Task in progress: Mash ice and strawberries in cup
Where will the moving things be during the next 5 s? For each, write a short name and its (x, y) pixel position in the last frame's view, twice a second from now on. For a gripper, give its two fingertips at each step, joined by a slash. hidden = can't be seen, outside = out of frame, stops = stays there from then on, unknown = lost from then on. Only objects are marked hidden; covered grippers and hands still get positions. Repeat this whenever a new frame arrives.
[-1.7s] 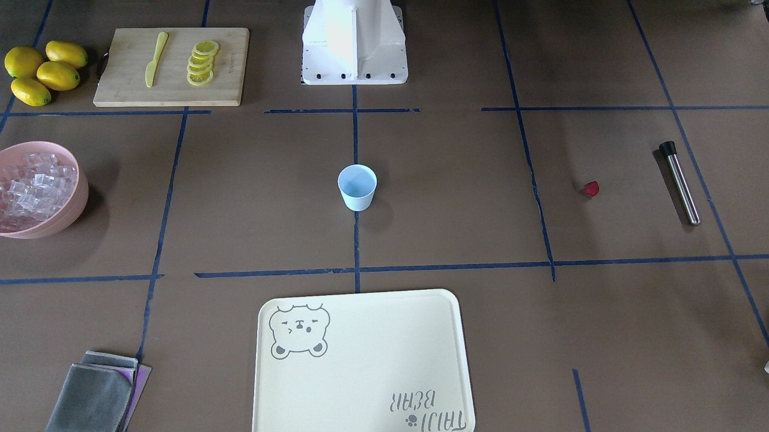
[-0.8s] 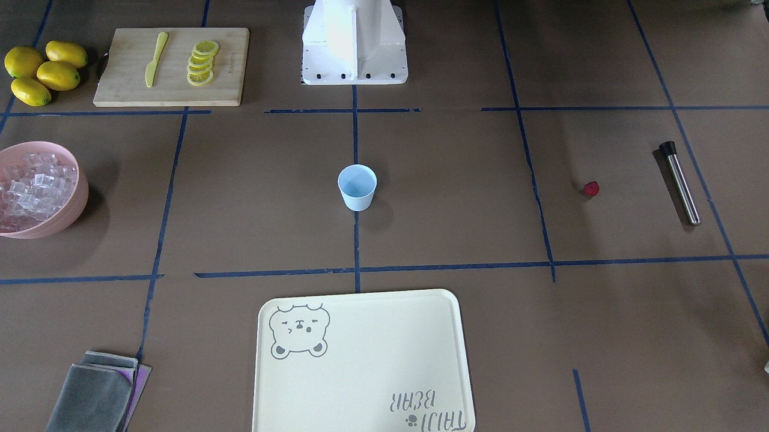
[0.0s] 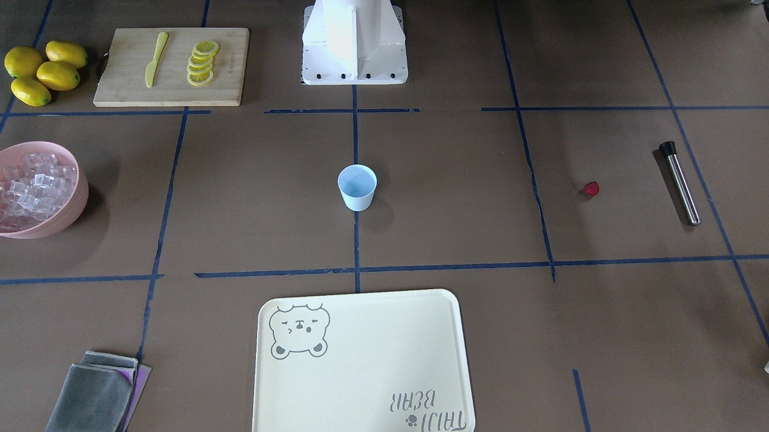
robot's right gripper: outside outside outside (9, 174)/outside (37, 173)/outside (49, 169)/(16, 172) (48, 169)/(17, 171) (58, 177)/(27, 179) stops

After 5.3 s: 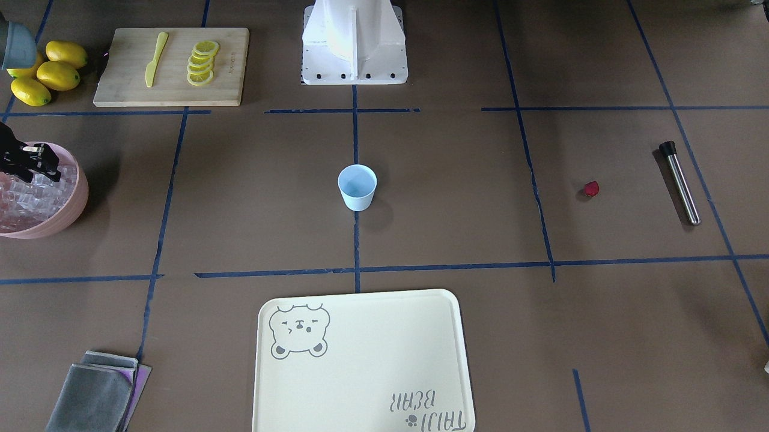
clear ice cube: (43, 181) (40, 174) (37, 166) (53, 165) (93, 172) (209, 163) (312, 158) (363, 165) (361, 177) (357, 188) (355, 194)
robot's right gripper: (59, 180)/(35, 181) (54, 181)/(42, 182) (48, 171)/(37, 172) (62, 167)/(51, 168) (150, 170)/(138, 173) (267, 153)/(256, 155) (346, 158)/(335, 159) (369, 165)/(358, 165) (368, 170)/(358, 170) (371, 171)/(350, 172) (377, 170)/(345, 172)

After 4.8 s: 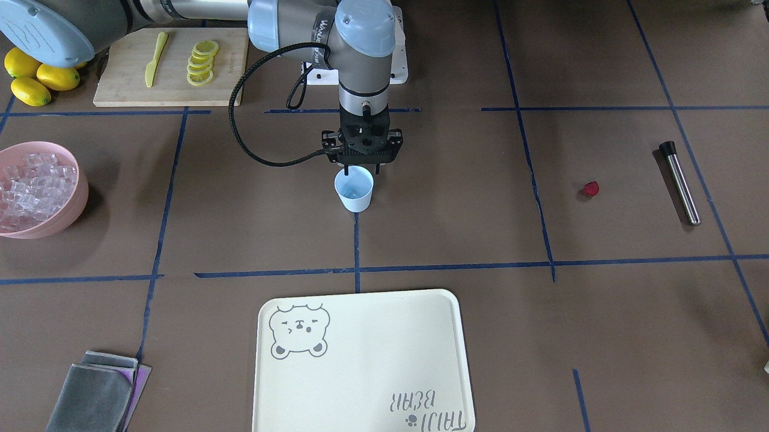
robot's right gripper: (373, 171)/(349, 172) (379, 170)/(340, 172) (332, 161)/(281, 161) (205, 164)/(148, 165) (113, 159)/(51, 163) (43, 174)/outside (23, 189)/outside (22, 190)/outside (36, 189)/outside (32, 186)/outside (37, 184)/(4, 188)

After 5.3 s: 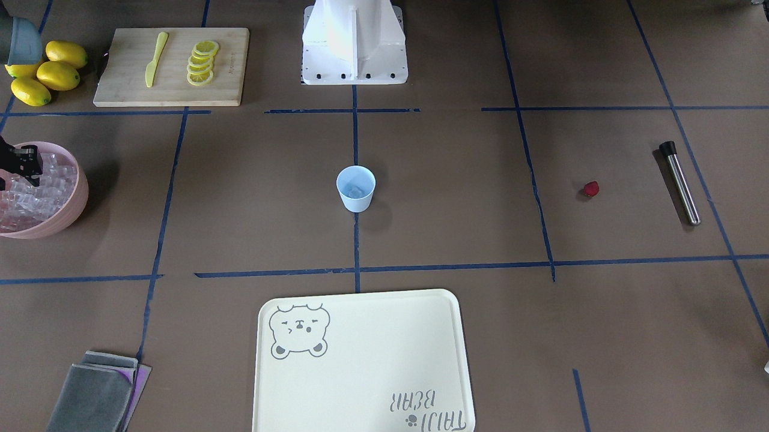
clear ice cube: (19, 188) (19, 188) (19, 188) (18, 187) (11, 180) (21, 174) (86, 169) (151, 165) (257, 169) (363, 173) (362, 180)
robot's right gripper: (38, 184)/(6, 188) (37, 186)/(7, 189) (37, 187)/(7, 190) (35, 186)/(6, 190) (27, 187)/(14, 188) (15, 168)/(2, 169) (39, 162)/(25, 164) (163, 161)/(150, 163) (309, 156)/(297, 156) (368, 168)/(358, 167) (367, 169)/(356, 169)

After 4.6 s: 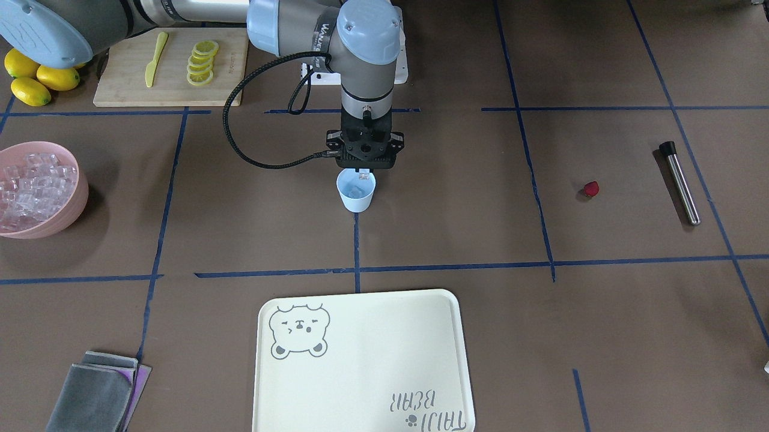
clear ice cube: (363, 174) (362, 182) (360, 187) stops
robot's right gripper: (369, 168)/(359, 168) (367, 169)/(356, 169) (371, 169)/(345, 168) (375, 166)/(335, 165) (319, 151)/(269, 150) (208, 149)/(151, 152) (142, 156)/(84, 161) (62, 162)/(2, 172) (49, 175)/outside (39, 195)/outside (35, 200)/outside

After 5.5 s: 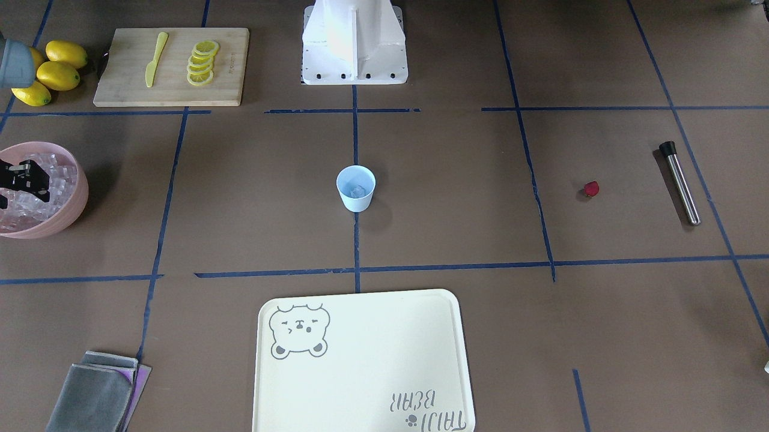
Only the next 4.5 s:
clear ice cube: (25, 202) (25, 202) (25, 202) (25, 202) (25, 202) (23, 203) (17, 195) (34, 176) (132, 172) (211, 164)
robot's right gripper: (50, 199)/(12, 205) (46, 196)/(11, 201) (46, 196)/(13, 201) (44, 199)/(12, 204) (41, 200)/(11, 205) (34, 202)/(20, 204) (29, 198)/(17, 200) (22, 175)/(8, 176) (116, 178)/(103, 180) (254, 159)/(242, 160)

